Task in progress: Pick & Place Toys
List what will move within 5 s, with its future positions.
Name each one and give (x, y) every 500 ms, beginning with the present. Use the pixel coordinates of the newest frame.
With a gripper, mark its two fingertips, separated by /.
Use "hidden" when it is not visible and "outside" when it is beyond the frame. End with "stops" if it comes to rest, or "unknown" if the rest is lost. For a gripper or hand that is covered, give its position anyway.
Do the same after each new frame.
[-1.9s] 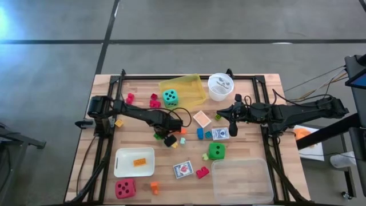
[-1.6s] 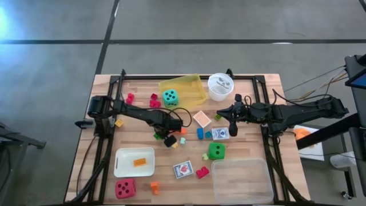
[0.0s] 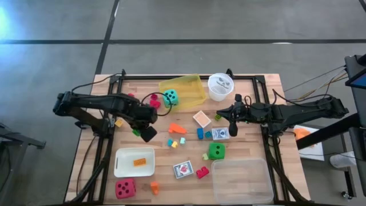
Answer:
green toy brick: (138, 132) (132, 145) hidden hidden hidden hidden hidden hidden hidden hidden hidden
robot's left gripper: (146, 130)/(146, 130) (141, 143)/(141, 143) (139, 166)/(139, 166) (141, 169)/(141, 169) (138, 167)/(138, 168) (142, 171)/(142, 171) (143, 174)/(143, 174) (144, 174)/(144, 174) (143, 175)/(143, 176) (142, 172)/(142, 179) (141, 170)/(140, 179)

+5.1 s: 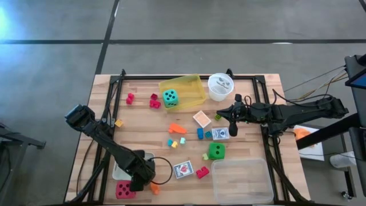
robot's left gripper: (141, 170)/(140, 179) (139, 168)/(138, 177) (143, 169)/(141, 178) (154, 181)/(148, 189) (157, 185)/(149, 191) (160, 183)/(150, 190) (163, 183)/(150, 188) (160, 185)/(150, 189) (158, 189)/(152, 191) (158, 190)/(153, 191) (162, 195)/(158, 198)

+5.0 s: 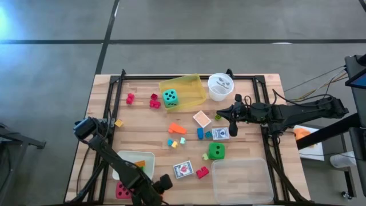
robot's left gripper: (162, 195)/(158, 198) (165, 192)/(161, 196) (155, 169)/(154, 174) (143, 160)/(143, 166) (140, 160)/(140, 165) (140, 157)/(141, 162) (143, 158)/(144, 163) stops

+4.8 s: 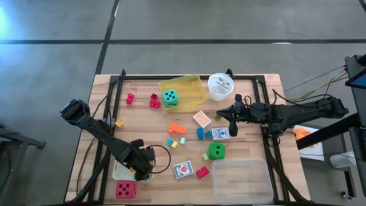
robot's left gripper: (146, 158)/(147, 164) (146, 159)/(147, 165) (145, 158)/(148, 168) (144, 156)/(147, 169) (153, 158)/(155, 172) (166, 159)/(169, 172) (174, 160)/(176, 174) (177, 162)/(179, 176) stops

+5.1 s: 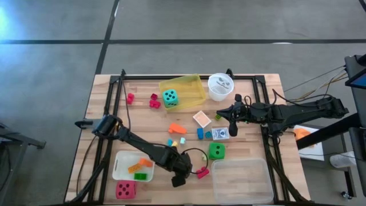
blue and white playing card box: hidden hidden (184, 169) (183, 169) (181, 176) (180, 173) (179, 169) (180, 169) (182, 169) (185, 166) (186, 167)
robot's left gripper: (178, 162)/(181, 176) (180, 164)/(181, 179) (179, 164)/(181, 178) (177, 169)/(179, 180) (175, 174)/(176, 186) (172, 169)/(173, 182) (173, 166)/(174, 178) (173, 168)/(174, 179) (178, 164)/(179, 176) stops
robot's right gripper: (216, 113)/(216, 112) (216, 113)/(216, 112) (216, 113)/(216, 112) (216, 113)/(216, 112) (207, 124)/(207, 123) (210, 142)/(210, 141) (206, 151)/(206, 151) (203, 154)/(202, 152) (196, 160)/(191, 149) (191, 164)/(188, 152) (186, 166)/(183, 157)

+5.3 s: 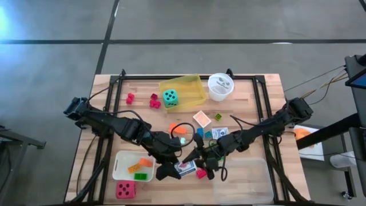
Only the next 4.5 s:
blue and white playing card box: (185, 168) (185, 167) (185, 168) (186, 167) (199, 159) (217, 160) (232, 168) (239, 173) (238, 179) (236, 182)
robot's left gripper: (180, 166)/(180, 177) (179, 165)/(179, 178) (177, 166)/(177, 180) (168, 162)/(167, 178) (154, 146)/(157, 163) (156, 140)/(159, 158) (157, 144)/(160, 162) (153, 142)/(154, 158) (154, 144)/(154, 160) (154, 147)/(153, 163)
robot's right gripper: (184, 165)/(183, 162) (184, 164)/(183, 162) (184, 166)/(183, 163) (187, 164)/(186, 162) (202, 160)/(202, 158) (220, 161)/(221, 160) (235, 172)/(236, 171) (242, 178)/(243, 177) (239, 184)/(241, 183) (237, 187)/(239, 186)

